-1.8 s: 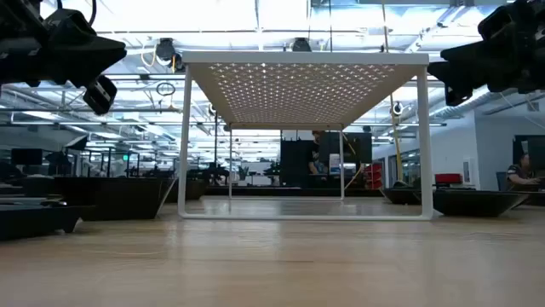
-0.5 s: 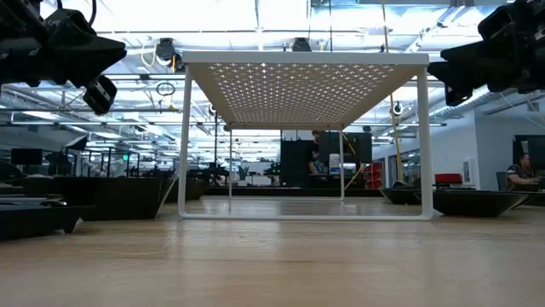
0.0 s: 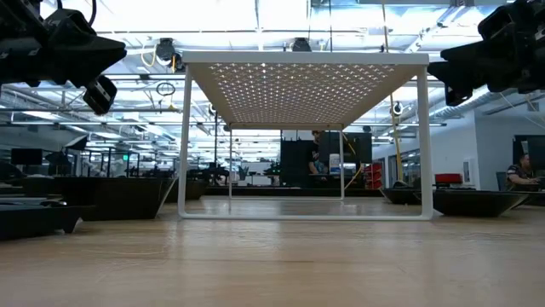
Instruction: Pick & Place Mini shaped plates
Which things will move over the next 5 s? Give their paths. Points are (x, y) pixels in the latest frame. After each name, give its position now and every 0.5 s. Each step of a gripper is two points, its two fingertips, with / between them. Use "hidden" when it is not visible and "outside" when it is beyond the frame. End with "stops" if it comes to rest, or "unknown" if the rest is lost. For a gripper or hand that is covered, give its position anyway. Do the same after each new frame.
robot's right gripper: (441, 79)/(429, 89) (441, 79)/(429, 89) (441, 76)/(429, 81) (420, 68)/(421, 74) (414, 85)/(423, 86) (405, 165)/(423, 165) (399, 182)/(413, 184) (403, 193)/(416, 193) (394, 194)/(406, 197) (403, 192)/(415, 194) (411, 195)/(418, 196)

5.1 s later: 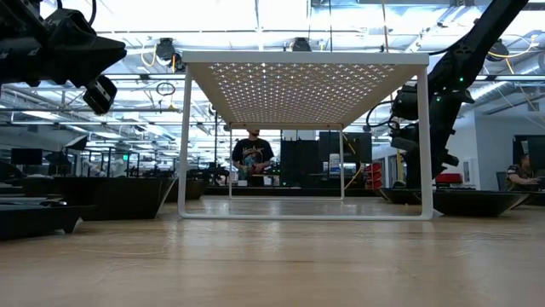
small black plate: (397, 194) (395, 194) (387, 188) (373, 161) (362, 140) hidden hidden hidden hidden hidden hidden
robot's right gripper: (411, 195)/(418, 196) (416, 196)/(419, 197) (415, 195)/(415, 195) (394, 158)/(394, 158) (376, 122)/(376, 122) (347, 93)/(347, 93) (350, 100)/(350, 100) (350, 100)/(350, 101) (348, 84)/(350, 90) (408, 121)/(417, 124) (419, 177)/(429, 178)

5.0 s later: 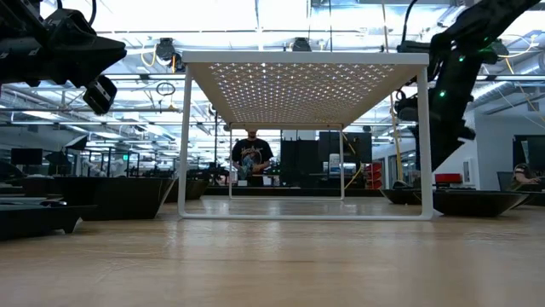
small black plate: (406, 196) (406, 196) (407, 196) (410, 196) (408, 195) (401, 193) (393, 196) (393, 196) (393, 196) (393, 190) (393, 177)
robot's right gripper: (419, 177)/(429, 178) (419, 193)/(429, 194) (420, 199)/(430, 199) (395, 182)/(404, 181) (402, 177)/(407, 187) (423, 197)/(430, 199) (414, 182)/(420, 182) (406, 189)/(409, 188) (408, 204)/(411, 203) (408, 202)/(408, 202) (404, 168)/(404, 168)

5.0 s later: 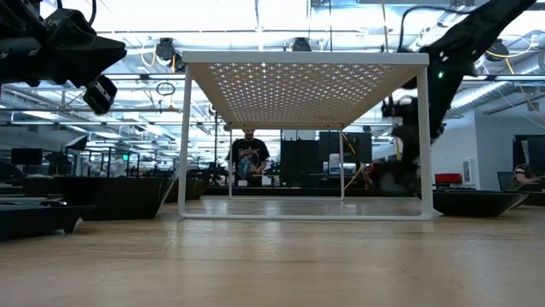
small black plate: (393, 177) (358, 109) hidden hidden hidden hidden hidden hidden hidden hidden hidden
robot's right gripper: (404, 168)/(404, 168) (370, 106)/(370, 106) (333, 79)/(333, 79) (343, 89)/(343, 89) (341, 91)/(341, 92) (335, 84)/(336, 88) (358, 74)/(359, 79) (441, 115)/(442, 121) (470, 178)/(473, 178) (464, 184)/(470, 186) (440, 193)/(441, 193)

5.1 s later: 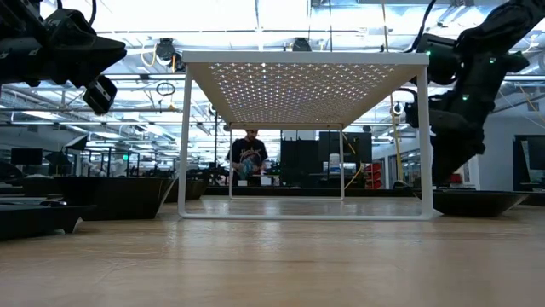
small black plate: (446, 198) (446, 198) (446, 198) (446, 198) (429, 197) (429, 197) (429, 197) (429, 197) (429, 197) (413, 193) (388, 165)
robot's right gripper: (434, 191)/(434, 191) (471, 197)/(471, 197) (482, 200)/(482, 200) (466, 211)/(466, 211) (409, 192)/(409, 192) (419, 177)/(419, 177) (442, 191)/(450, 191) (441, 199)/(450, 199) (447, 205)/(451, 205) (426, 193)/(426, 193) (398, 163)/(398, 163)

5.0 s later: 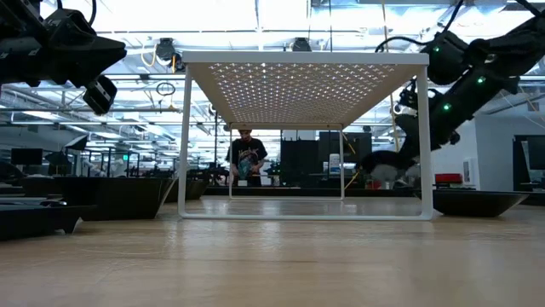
small black plate: (388, 165) (369, 141) hidden hidden hidden hidden hidden hidden hidden hidden hidden
shallow black dish: (474, 203) (474, 203) (474, 203) (474, 203) (474, 203) (474, 203) (474, 203) (474, 203) (474, 203) (462, 201) (449, 200)
robot's right gripper: (398, 163)/(398, 163) (373, 113)/(373, 113) (332, 83)/(332, 83) (330, 92)/(330, 92) (332, 96)/(333, 99) (334, 65)/(333, 71) (399, 103)/(394, 111) (457, 183)/(455, 186) (465, 194)/(462, 201) (470, 212)/(464, 214) (448, 208)/(445, 206)

